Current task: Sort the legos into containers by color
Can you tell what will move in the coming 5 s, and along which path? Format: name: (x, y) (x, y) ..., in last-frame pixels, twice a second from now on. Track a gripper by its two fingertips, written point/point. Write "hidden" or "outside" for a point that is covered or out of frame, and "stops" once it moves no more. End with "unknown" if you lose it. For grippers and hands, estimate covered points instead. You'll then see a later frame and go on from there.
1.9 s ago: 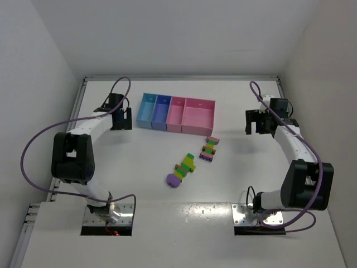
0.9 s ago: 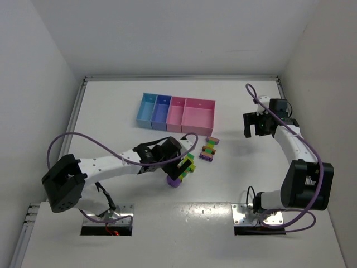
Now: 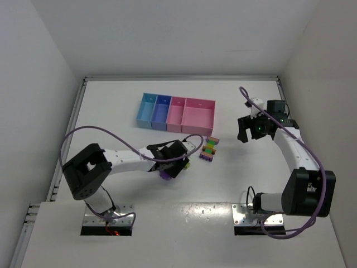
small green brick: hidden hidden hidden hidden hidden hidden (203, 115) (192, 112) hidden hidden hidden
small lime brick: hidden (188, 154) (188, 152) hidden (193, 147) (193, 146) hidden hidden (182, 137) (185, 136) (186, 126)
long lime brick: (184, 163) (184, 157) (185, 155) (187, 153) (188, 151) (185, 147) (176, 144) (175, 142) (179, 140) (182, 138) (184, 129)
purple rounded brick: (166, 174) (166, 167) hidden hidden hidden hidden hidden hidden hidden hidden hidden
robot's left gripper: (170, 165)/(177, 172) (171, 157)/(177, 165) (170, 153)/(176, 162) (174, 152)/(180, 160) (176, 148)/(182, 157) (175, 150)/(181, 159) (160, 144)/(168, 151) (159, 144)/(167, 151) (163, 142)/(170, 150) (168, 140)/(175, 148) (167, 139)/(175, 146)
robot's right gripper: (237, 138)/(253, 132) (206, 143)/(213, 138) (199, 145)/(203, 145) (197, 141)/(199, 142) (195, 139)/(196, 140) (203, 138)/(204, 138) (204, 114)/(207, 113) (196, 112)/(201, 111) (183, 127)/(185, 127) (181, 130)/(183, 129) (183, 128)/(184, 127)

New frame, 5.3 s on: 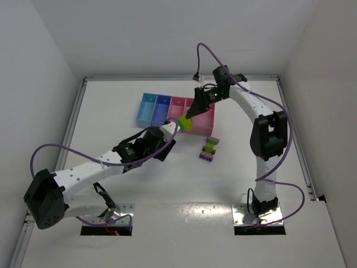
small lime brick: (187, 119) (187, 112) (188, 123) (187, 123) (185, 122) (186, 121) (187, 121) (178, 112) (157, 101) (145, 109) (147, 116)
long lime brick: (185, 123) (185, 117) (186, 128) (185, 128) (183, 127) (183, 128) (182, 129) (168, 126) (138, 118) (124, 116) (127, 118)
green brick: (181, 125) (181, 118) (182, 130) (181, 130) (179, 129) (179, 130) (178, 132) (165, 129) (137, 122) (123, 120) (126, 122)
robot's left gripper: (160, 142)/(168, 149) (154, 148)/(162, 153) (160, 143)/(171, 148) (173, 127)/(176, 129) (174, 129)/(176, 131) (175, 130)/(176, 133) (177, 129)/(177, 129) (168, 134)/(169, 135) (130, 120)/(134, 120) (116, 120)/(120, 120) (118, 120)/(122, 120)
robot's right gripper: (186, 117)/(187, 117) (184, 111)/(185, 111) (189, 122)/(189, 123) (188, 121)/(188, 122) (185, 121)/(185, 121) (184, 121)/(184, 122) (183, 120)/(183, 121) (188, 108)/(188, 107) (154, 99)/(156, 99) (139, 102)/(141, 102) (140, 107)/(148, 104)

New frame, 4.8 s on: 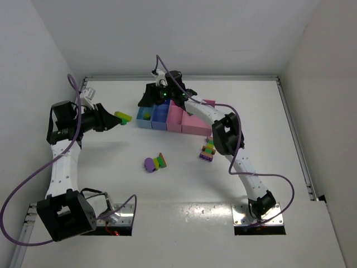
long lime brick: (123, 116) (133, 120) (141, 120) (144, 118) (148, 103) (147, 97) (146, 99) (148, 106) (148, 108) hidden (148, 108)
green brick: (122, 121) (131, 124) (139, 124) (142, 125) (141, 134) (138, 136) (134, 133) (143, 122) (175, 109) (188, 113) (190, 116)
robot's left gripper: (117, 120)/(121, 120) (125, 123)/(127, 123) (137, 122)/(138, 123) (138, 121)/(139, 122) (138, 130)/(140, 131) (135, 134)/(137, 136) (130, 130)/(133, 132) (132, 120)/(135, 122) (171, 106)/(175, 108) (185, 101)/(194, 105) (154, 99)/(166, 104)
robot's right gripper: (139, 105)/(146, 103) (147, 104)/(149, 104) (144, 117)/(142, 117) (144, 119)/(143, 119) (145, 106)/(144, 106) (147, 96)/(149, 96) (146, 98)/(149, 98) (149, 99)/(160, 97) (220, 72)/(236, 69) (229, 109)/(245, 105) (202, 128)/(210, 116)

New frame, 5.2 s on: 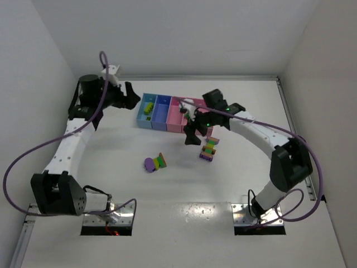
orange flat brick: (163, 160) (163, 160) hidden (163, 160) hidden hidden hidden hidden hidden hidden (198, 117)
green brick: (160, 162) (160, 162) hidden hidden hidden hidden hidden hidden hidden hidden (196, 114)
lime brick: (156, 164) (156, 164) (156, 164) hidden hidden hidden hidden hidden hidden hidden (194, 111)
purple rounded brick: (150, 165) (150, 165) (150, 165) (150, 165) (150, 162) (154, 145) (151, 140) (148, 135) (147, 129) (154, 113) (163, 107)
robot's left gripper: (125, 94)/(141, 98) (92, 120)/(109, 118) (89, 125)/(106, 123) (88, 128)/(104, 126) (102, 133)/(115, 134) (135, 142)/(137, 142) (143, 141)/(143, 141) (145, 138)/(145, 139) (145, 127)/(145, 128) (146, 105)/(150, 107) (160, 108)/(165, 109)
robot's right gripper: (186, 142)/(190, 127) (164, 164)/(160, 147) (156, 170)/(150, 154) (157, 173)/(152, 159) (158, 168)/(156, 160) (159, 147)/(159, 137) (155, 145)/(155, 134) (149, 144)/(149, 133) (155, 140)/(155, 129) (182, 123)/(185, 113) (192, 114)/(199, 108)

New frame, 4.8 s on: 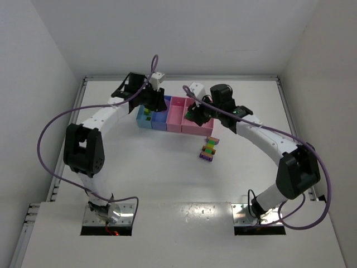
orange flat brick: hidden (198, 116) (196, 113) (188, 112) (186, 113) hidden hidden (169, 126) (138, 115) (119, 110) (124, 111)
green brick: hidden (196, 113) (195, 109) (188, 108) (186, 109) (184, 107) (181, 108) (169, 121) (136, 110) (117, 105) (122, 106)
lime brick: hidden (194, 110) (192, 106) (186, 104) (184, 105) (185, 104) (184, 103) (183, 103) (159, 107) (146, 113) (146, 113)
purple rounded brick: (165, 105) (161, 111) (161, 115) hidden hidden hidden hidden hidden hidden (161, 115) (161, 115)
robot's left gripper: (161, 105)/(166, 108) (156, 105)/(169, 109) (162, 106)/(177, 111) (168, 113)/(184, 116) (169, 115)/(185, 116) (172, 110)/(187, 110) (178, 109)/(184, 109) (167, 122)/(173, 123) (129, 109)/(135, 107) (112, 109)/(118, 106) (117, 109)/(122, 107)
robot's right gripper: (190, 117)/(196, 110) (191, 107)/(197, 105) (190, 103)/(196, 106) (181, 104)/(187, 110) (178, 103)/(185, 109) (177, 100)/(183, 107) (177, 99)/(182, 105) (184, 98)/(190, 104) (158, 99)/(165, 100) (139, 113)/(145, 110) (136, 110)/(148, 103)

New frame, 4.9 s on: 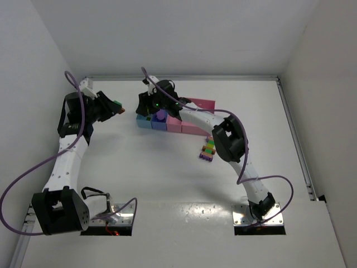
orange flat brick: (120, 111) (135, 113) (162, 128) (166, 130) (168, 132) (168, 133) (168, 133) (170, 132) stops
green brick: (118, 106) (134, 108) (163, 123) (166, 125) (168, 126) stops
robot's left gripper: (114, 108)/(120, 106) (131, 109)/(135, 109) (162, 125)/(163, 126) (170, 126)/(169, 129) stops
robot's right gripper: (137, 111)/(145, 106) (147, 113)/(156, 106) (173, 120)/(173, 113) (174, 125)/(174, 120) (172, 128)/(171, 124) (171, 128)/(170, 125) (171, 129)/(170, 125) (167, 132)/(167, 127) (168, 130)/(168, 127) (172, 127)/(172, 123) (172, 128)/(172, 124)

